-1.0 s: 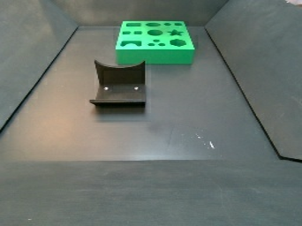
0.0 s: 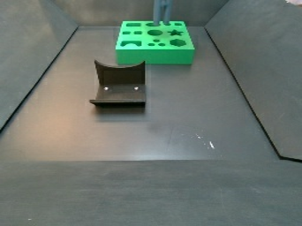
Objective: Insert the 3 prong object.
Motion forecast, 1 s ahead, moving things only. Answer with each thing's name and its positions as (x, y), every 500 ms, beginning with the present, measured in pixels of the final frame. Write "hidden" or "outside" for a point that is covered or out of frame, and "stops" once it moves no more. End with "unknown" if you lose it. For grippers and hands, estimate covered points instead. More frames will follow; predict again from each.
blue three-prong peg: (162, 10) (166, 19) (159, 21)

